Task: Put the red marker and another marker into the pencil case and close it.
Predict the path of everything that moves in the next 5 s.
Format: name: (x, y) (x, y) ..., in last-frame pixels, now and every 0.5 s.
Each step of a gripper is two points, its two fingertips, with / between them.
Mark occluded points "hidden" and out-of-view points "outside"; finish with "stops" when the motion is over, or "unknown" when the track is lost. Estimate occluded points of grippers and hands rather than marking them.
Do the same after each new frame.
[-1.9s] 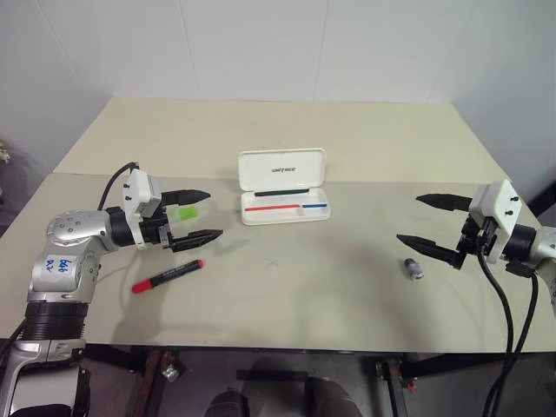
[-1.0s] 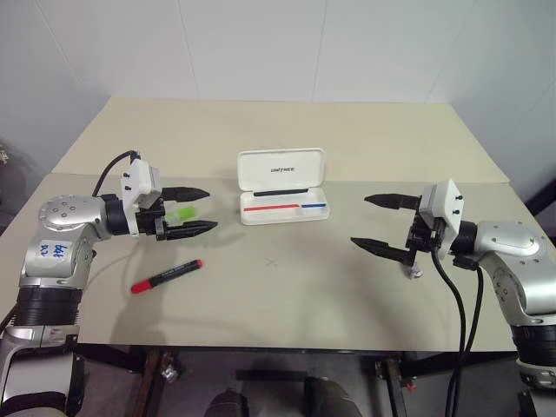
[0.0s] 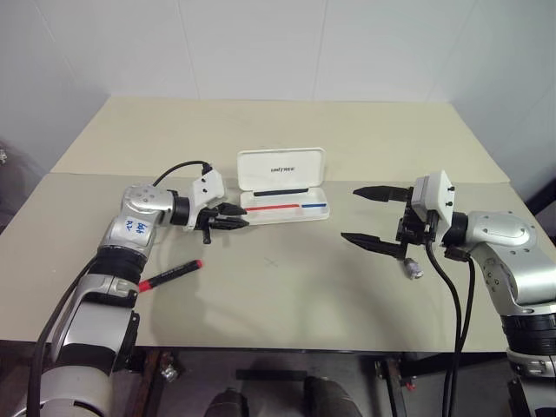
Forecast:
white pencil case: (284, 187) (284, 187) (283, 186) (277, 180) (279, 184) (307, 214) (306, 226) (305, 238) stops
left gripper: (248, 213)/(249, 223) (253, 216)/(255, 226) (258, 215)/(261, 224) (261, 218)/(262, 223) (255, 222)/(256, 228) (273, 252)/(274, 258) (275, 262)/(274, 272) (276, 273)/(275, 286) (234, 268)/(236, 291) (178, 260)/(186, 297) (160, 261)/(170, 297)
right gripper: (353, 192)/(341, 234) (353, 192)/(340, 235) (354, 191)/(340, 233) (354, 189)/(339, 231) (354, 189)/(340, 230) (378, 204)/(364, 245) (379, 211)/(367, 252) (381, 217)/(369, 260) (370, 213)/(362, 258) (359, 211)/(356, 259) (335, 212)/(336, 264)

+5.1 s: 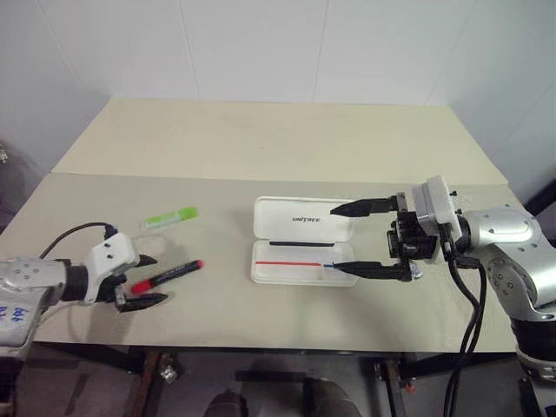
black marker with red cap: (168, 276) (168, 276) (167, 267) (167, 256) (221, 251) (263, 248) (290, 247) stops
left gripper: (158, 262)/(169, 296) (170, 260)/(182, 291) (175, 258)/(181, 275) (177, 249)/(180, 258) (231, 244)/(231, 254) (272, 243)/(272, 253) (297, 243)/(297, 252) (306, 238)/(308, 264) (304, 245)/(300, 280) (199, 251)/(201, 289) (151, 226)/(158, 259)
right gripper: (329, 212)/(331, 265) (323, 222)/(327, 276) (326, 218)/(328, 270) (329, 214)/(330, 264) (353, 217)/(349, 263) (372, 223)/(364, 266) (376, 222)/(363, 264) (371, 221)/(358, 263) (366, 217)/(354, 261) (341, 198)/(334, 248) (325, 194)/(320, 247)

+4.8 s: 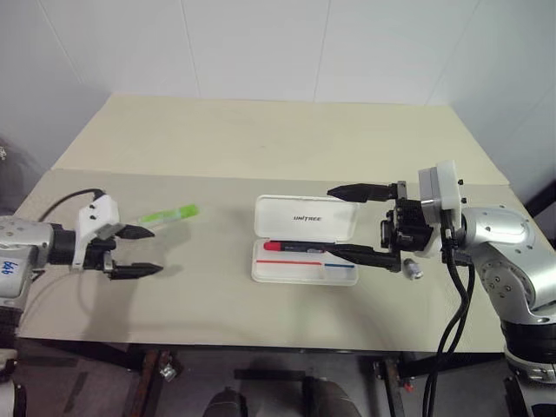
green highlighter: (169, 217) (169, 217) (169, 217) (169, 217) (170, 219) (173, 223) (178, 222) (208, 238) (256, 256) (284, 261) (292, 267)
left gripper: (156, 235)/(163, 268) (144, 214)/(151, 245) (149, 209)/(159, 238) (153, 208)/(167, 233) (158, 215)/(169, 232) (162, 221)/(167, 232) (169, 217)/(171, 230) (198, 231)/(196, 247) (244, 249)/(242, 265) (272, 255)/(271, 270) (280, 259)/(279, 275)
right gripper: (327, 193)/(322, 248) (323, 196)/(315, 247) (325, 195)/(316, 243) (328, 192)/(316, 239) (332, 188)/(318, 235) (336, 186)/(321, 233) (338, 191)/(325, 238) (355, 201)/(346, 250) (374, 213)/(365, 261) (376, 216)/(364, 260) (373, 215)/(358, 259)

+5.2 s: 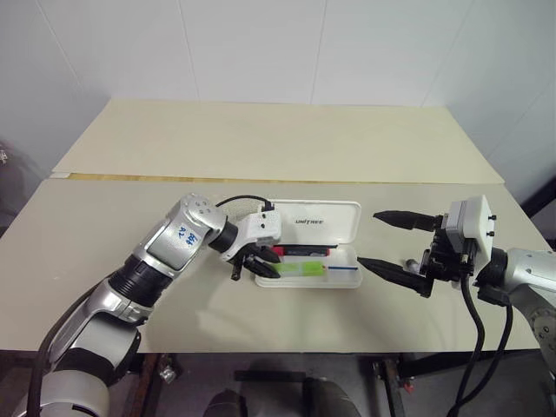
small gray eraser: (416, 270) (416, 270) (416, 270) (416, 270) (416, 270) (414, 262) (412, 252) (410, 242) (359, 262) (341, 272) (345, 274)
left gripper: (281, 262)/(281, 277) (289, 255)/(287, 282) (274, 242)/(273, 279) (252, 231)/(250, 269) (230, 221)/(228, 259) (227, 216)/(226, 256) (226, 214)/(225, 255) (224, 213)/(224, 254) (222, 228)/(218, 270) (229, 242)/(225, 284) (232, 242)/(228, 283)
right gripper: (373, 215)/(356, 259) (372, 213)/(354, 256) (382, 226)/(368, 257) (395, 241)/(385, 260) (408, 257)/(403, 262) (403, 252)/(399, 259) (402, 243)/(401, 250) (400, 234)/(402, 242) (352, 256)/(356, 264) (330, 268)/(332, 273) (336, 255)/(337, 286)

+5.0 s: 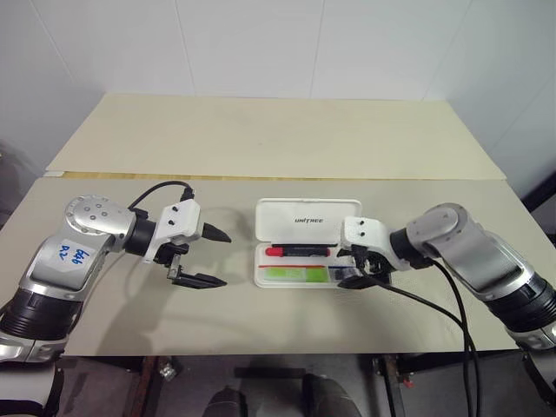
white pencil case: (309, 244) (309, 244) (309, 244) (309, 244) (309, 244) (309, 244) (311, 247) (314, 263) stops
left gripper: (232, 242)/(228, 283) (226, 233)/(224, 269) (218, 222)/(218, 251) (215, 226)/(215, 228) (221, 184)/(221, 187) (257, 190)/(257, 193) (269, 201)/(269, 204) (294, 255)/(293, 259) (301, 266)/(300, 270) (277, 235)/(277, 238) (215, 230)/(215, 233)
right gripper: (336, 255)/(337, 286) (345, 241)/(346, 280) (357, 226)/(358, 271) (363, 213)/(363, 260) (359, 208)/(356, 253) (363, 205)/(357, 243) (375, 196)/(362, 232) (387, 190)/(372, 224) (379, 190)/(362, 226) (362, 200)/(351, 238) (360, 196)/(354, 234)

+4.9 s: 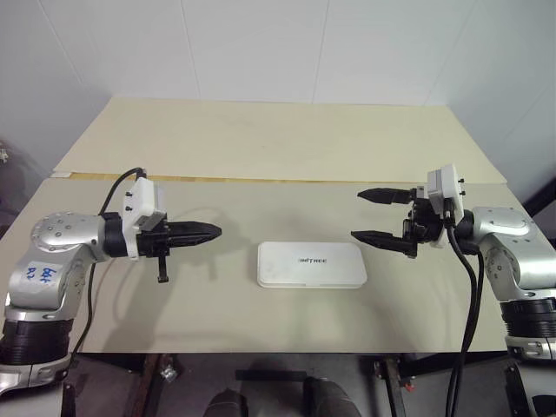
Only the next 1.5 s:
left gripper: (222, 229)/(222, 233) (188, 233)/(188, 235) (191, 224)/(197, 253) (193, 218)/(202, 259)
right gripper: (357, 195)/(350, 233) (374, 200)/(368, 237) (380, 206)/(375, 243) (383, 208)/(377, 246)

